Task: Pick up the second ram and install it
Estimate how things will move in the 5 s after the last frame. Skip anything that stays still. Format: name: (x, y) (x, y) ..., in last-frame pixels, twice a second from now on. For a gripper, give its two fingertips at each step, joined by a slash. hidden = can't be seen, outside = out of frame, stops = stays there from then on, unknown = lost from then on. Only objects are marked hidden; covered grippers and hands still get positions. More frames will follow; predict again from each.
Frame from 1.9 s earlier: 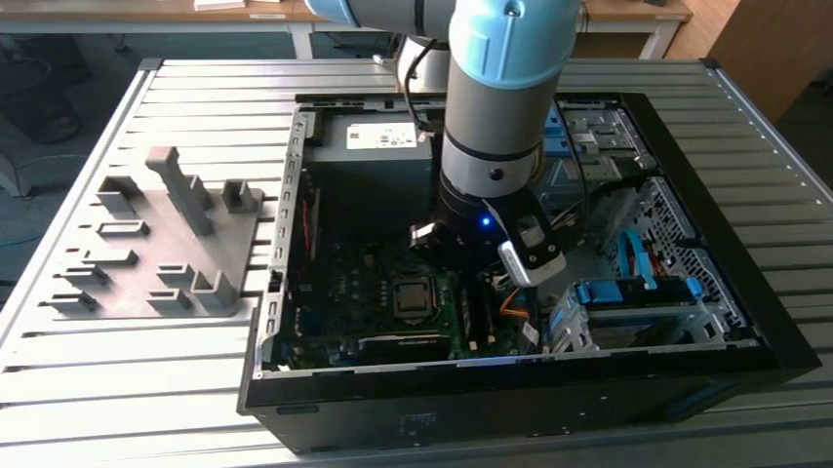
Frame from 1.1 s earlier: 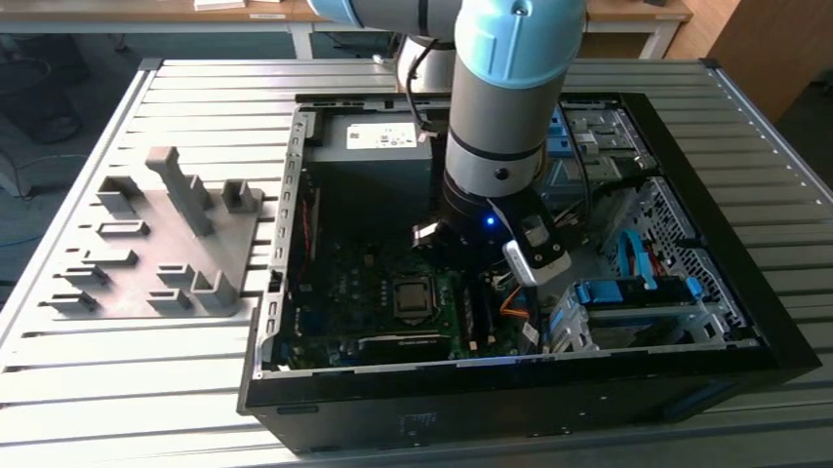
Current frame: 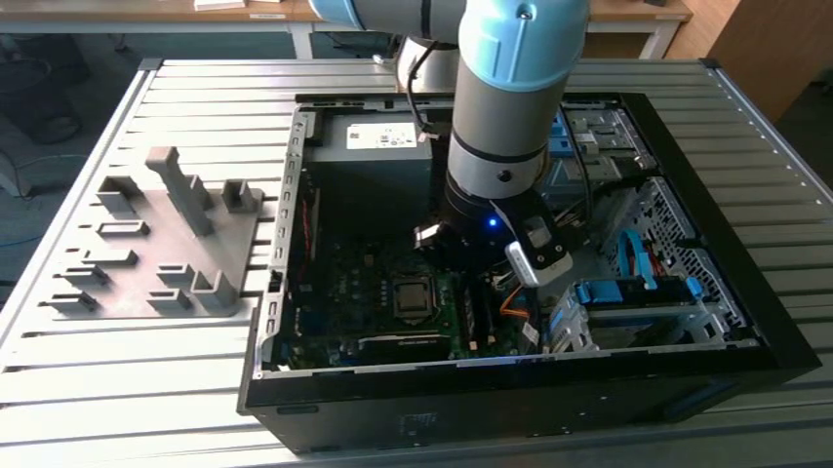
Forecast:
gripper: (469, 286)/(466, 286) (469, 286)/(466, 286) (469, 287)/(466, 287) (469, 288)/(465, 288) (473, 287)/(461, 288) (475, 282)/(461, 283) (478, 272)/(463, 272) (472, 264)/(472, 264) stops

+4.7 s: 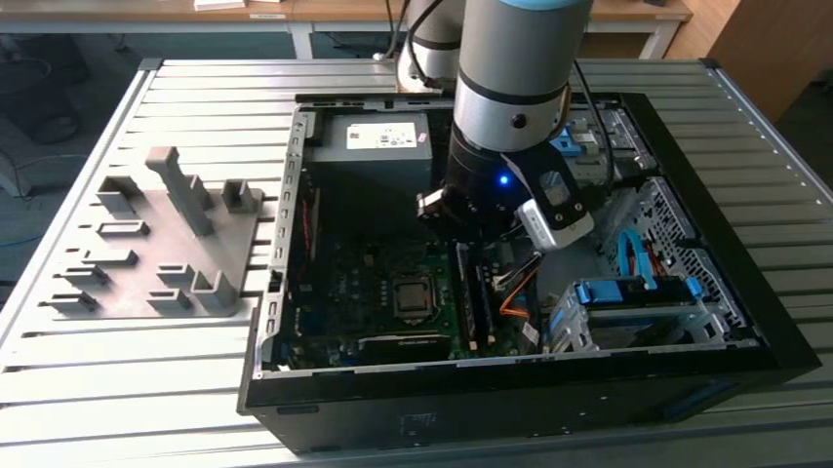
gripper: (473, 261)/(473, 261) (473, 261)/(473, 261) (472, 256)/(471, 256) (468, 244)/(468, 244) (465, 238)/(465, 238) (464, 241)/(464, 241) (463, 245)/(463, 245) (462, 249)/(462, 249) (463, 247)/(462, 247) (464, 244)/(464, 244) (466, 257)/(466, 257)

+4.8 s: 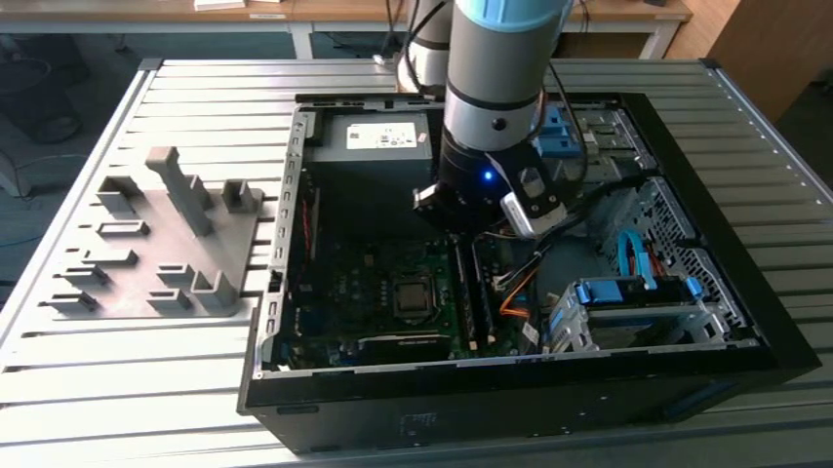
gripper: (465, 251)/(465, 251) (467, 266)/(467, 266) (470, 281)/(469, 281) (472, 296)/(472, 296) (474, 311)/(474, 311) (475, 318)/(474, 318) (475, 324)/(475, 324) (476, 328)/(475, 328) (476, 330)/(475, 330) (478, 322)/(478, 322) (476, 307)/(476, 307)

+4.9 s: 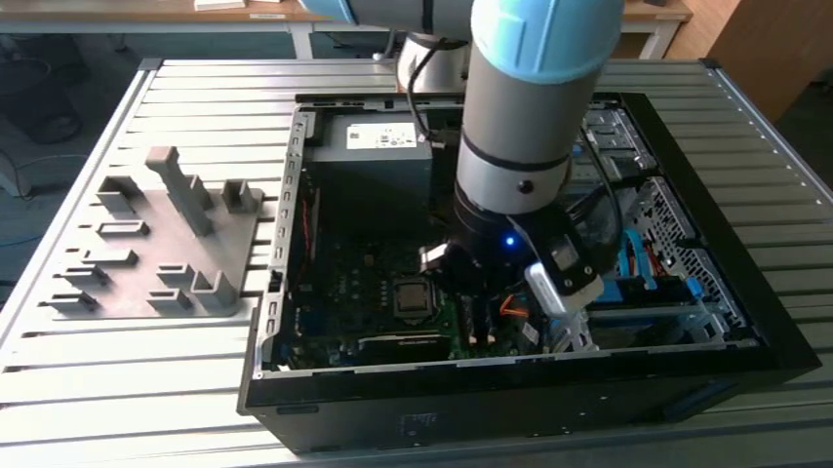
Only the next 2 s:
gripper: (477, 311)/(477, 311) (474, 292)/(474, 292) (471, 276)/(471, 276) (472, 267)/(472, 267) (475, 258)/(474, 258)

